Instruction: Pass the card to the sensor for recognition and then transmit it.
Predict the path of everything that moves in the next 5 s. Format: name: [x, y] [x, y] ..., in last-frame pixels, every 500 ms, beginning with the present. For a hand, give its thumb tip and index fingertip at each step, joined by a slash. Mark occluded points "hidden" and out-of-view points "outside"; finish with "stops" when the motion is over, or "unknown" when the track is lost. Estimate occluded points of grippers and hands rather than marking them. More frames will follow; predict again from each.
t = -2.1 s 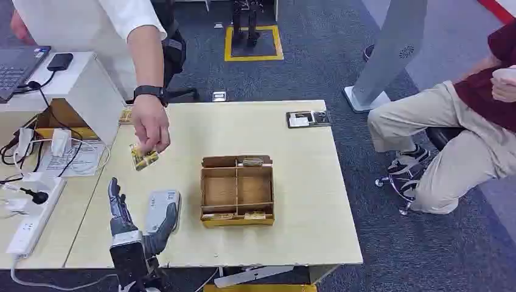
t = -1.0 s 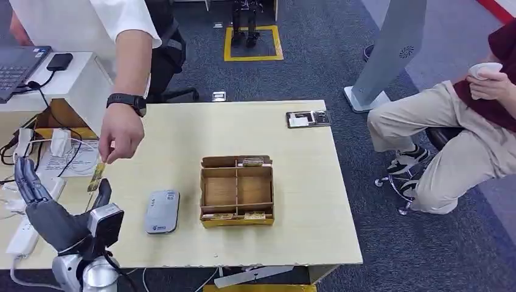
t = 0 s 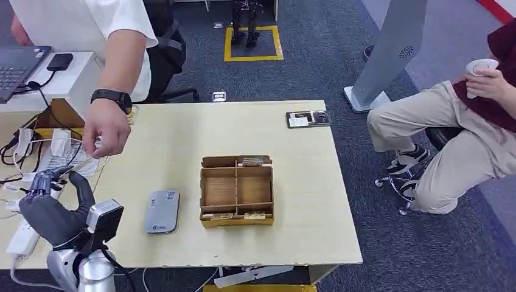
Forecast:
yellow printed card: [79, 167] [77, 165] [75, 166] [63, 177] [64, 184] [76, 189] [87, 194] [100, 200] [121, 211] [133, 218] [136, 219]
white cup: [481, 77] [488, 86] [489, 106] [484, 125] [477, 129] [469, 131] [461, 135] [457, 139] stops
robot hand: [73, 173]/[70, 168] [73, 171]/[70, 166] [71, 173]/[69, 167] [55, 186]/[52, 180] [55, 192]/[52, 186] [69, 195]/[67, 189] [80, 199]/[78, 192] [95, 203]/[93, 197] [117, 214]/[115, 207] [133, 220]/[130, 213] [139, 220]/[136, 213]
human hand with watch on the left: [89, 153]/[95, 156] [151, 143]/[165, 148] [152, 112]/[164, 119] [148, 107]/[159, 118] [142, 108]/[154, 118] [131, 111]/[142, 118] [124, 116]/[133, 121] [124, 121]/[130, 123] [129, 132]/[139, 140] [147, 175]/[159, 181] [153, 195]/[165, 195]
human hand on the right: [477, 70]/[465, 77] [486, 81]/[472, 86] [489, 106]/[475, 110] [483, 114]/[476, 128] [478, 118]/[468, 132] [471, 121]/[460, 135] [465, 125]/[453, 138] [460, 129]/[449, 142] stops

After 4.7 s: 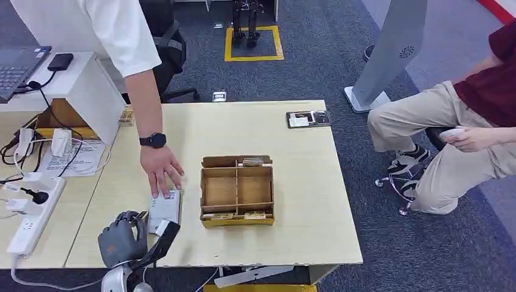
yellow printed card: [136, 219] [136, 219] [129, 215] [122, 212] [120, 209] [135, 210] [150, 211] [159, 207] [156, 205] [131, 196] [122, 190]
grey card reader: [164, 211] [161, 209] [156, 209] [151, 210] stops
white cup: [454, 138] [456, 136] [455, 132] [453, 129] [452, 127] [448, 128] [445, 129] [450, 121] [454, 110] [452, 103] [462, 99]
robot hand: [139, 220]/[135, 213] [139, 220]/[136, 213] [131, 217]/[127, 210] [122, 214]/[118, 207] [118, 212]/[114, 205] [136, 213]/[133, 206] [155, 214]/[152, 207] [164, 213]/[161, 206] [159, 210]/[157, 202] [129, 199]/[124, 192] [122, 193]/[117, 186]
human hand with watch on the left: [155, 196]/[167, 197] [152, 194]/[164, 194] [139, 190]/[153, 196] [126, 187]/[142, 197] [118, 185]/[136, 198] [134, 186]/[146, 197] [150, 187]/[156, 196] [148, 184]/[160, 191] [145, 176]/[162, 186] [132, 177]/[156, 189] [128, 177]/[140, 187]
human hand on the right: [456, 127]/[447, 140] [458, 125]/[448, 140] [456, 122]/[446, 136] [454, 119]/[444, 131] [453, 117]/[442, 129] [450, 118]/[440, 130] [448, 119]/[439, 131] [452, 110]/[442, 123] [455, 99]/[444, 112] [454, 93]/[441, 105] [464, 89]/[452, 100]

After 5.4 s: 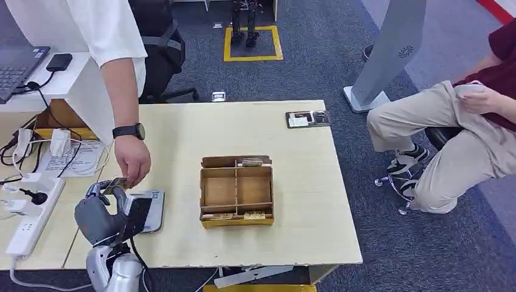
yellow printed card: [115, 185] [129, 160] [145, 131] [145, 131] hidden hidden hidden [127, 118] stops
white cup: [469, 95] [492, 89] [514, 83] [510, 73] [504, 69] [498, 67] [494, 67] [491, 68] stops
robot hand: [117, 189]/[111, 181] [127, 185]/[97, 170] [139, 183]/[77, 158] [183, 208]/[132, 172] [211, 220]/[183, 177] [227, 221]/[222, 176] [230, 216]/[239, 173] [232, 214]/[241, 172] [234, 212]/[233, 170] [235, 209]/[226, 167] [234, 212]/[230, 171]
human hand with watch on the left: [125, 177]/[128, 186] [129, 150]/[133, 159] [133, 118]/[140, 125] [125, 114]/[130, 119] [128, 123]/[133, 132] [124, 125]/[131, 138] [116, 116]/[123, 126] [132, 117]/[139, 126] [164, 130]/[172, 140] [197, 142]/[204, 154] [200, 142]/[208, 155]
human hand on the right: [472, 85]/[460, 96] [493, 82]/[483, 90] [513, 80]/[505, 82] [509, 57]/[501, 70] [493, 52]/[491, 64] [480, 53]/[482, 61] [475, 55]/[478, 62] stops

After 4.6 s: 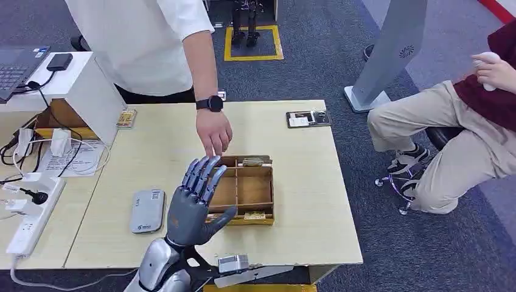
white cup: [488, 70] [488, 69] [487, 67] [487, 65] [489, 70] [491, 74] [488, 78] [484, 81] [478, 84] [471, 88] [471, 89]
robot hand: [235, 209]/[224, 167] [234, 213]/[231, 172] [232, 216]/[238, 177] [231, 220]/[244, 182] [215, 207]/[206, 171] [200, 194]/[169, 159] [212, 208]/[193, 171] [224, 223]/[218, 183] [231, 232]/[231, 193] [232, 237]/[238, 198] [227, 235]/[241, 200]
human hand with watch on the left: [203, 144]/[210, 156] [199, 141]/[207, 155] [194, 138]/[203, 153] [189, 136]/[200, 152] [192, 140]/[203, 155] [195, 144]/[206, 159] [200, 152]/[212, 161] [204, 160]/[219, 163] stops
human hand on the right: [474, 59]/[476, 66] [477, 55]/[476, 65] [479, 51]/[475, 65] [482, 48]/[475, 64] [483, 53]/[477, 67] [483, 58]/[479, 70] [480, 62]/[476, 72] [476, 67]/[473, 75] [469, 71]/[467, 78] [460, 76]/[458, 83] [455, 79]/[458, 85]

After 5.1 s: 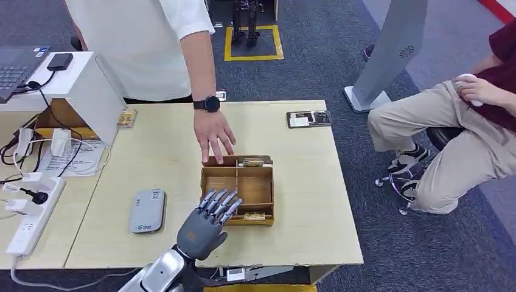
yellow printed card: [218, 216] [218, 216] [218, 216] [218, 216] [218, 216] [218, 216] [219, 217] [220, 218] [221, 219] [212, 198] [190, 173]
white cup: [471, 89] [473, 90] [477, 89] [479, 89] [476, 90] [473, 90] [474, 86] [478, 79] [481, 73] [489, 53] [472, 44]
robot hand: [226, 235]/[241, 200] [222, 229]/[236, 194] [222, 230]/[234, 194] [222, 230]/[230, 192] [220, 228]/[227, 190] [220, 228]/[227, 190] [221, 227]/[228, 195] [222, 224]/[228, 203] [223, 221]/[228, 212] [211, 201]/[213, 194] [186, 175]/[187, 167]
human hand with watch on the left: [205, 161]/[221, 163] [205, 161]/[221, 163] [205, 161]/[221, 163] [205, 161]/[221, 163] [205, 161]/[221, 162] [206, 160]/[221, 162] [201, 152]/[215, 156] [192, 138]/[204, 146] [184, 125]/[194, 137] [185, 121]/[194, 133] [185, 132]/[195, 144]
human hand on the right: [455, 79]/[458, 85] [457, 81]/[462, 88] [462, 79]/[466, 88] [464, 78]/[468, 88] [460, 80]/[464, 88] [457, 81]/[462, 88] [460, 77]/[464, 85] [465, 70]/[467, 79] [471, 63]/[470, 74] [483, 41]/[476, 53] [461, 36]/[457, 47]

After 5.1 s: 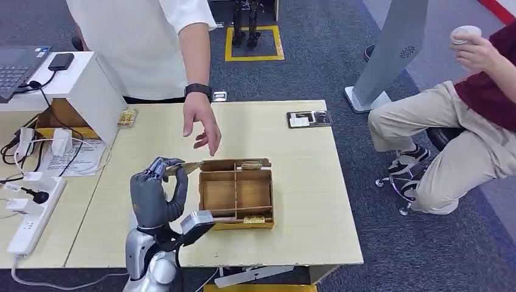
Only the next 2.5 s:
yellow printed card: [185, 169] [171, 138] [160, 126] [134, 121] [143, 126] [143, 126]
white cup: [467, 43] [466, 45] [481, 47] [510, 50] hidden hidden
robot hand: [181, 170]/[181, 162] [168, 140]/[159, 126] [168, 132]/[138, 107] [167, 141]/[111, 111] [139, 154]/[71, 140] [105, 164]/[40, 167]
human hand with watch on the left: [185, 135]/[195, 147] [179, 132]/[182, 143] [168, 118]/[169, 126] [137, 114]/[142, 121] [138, 123]/[144, 129] [116, 121]/[121, 127]
human hand on the right: [455, 35]/[451, 47] [455, 37]/[450, 48] [476, 40]/[466, 49] [510, 42]/[498, 48] outside outside

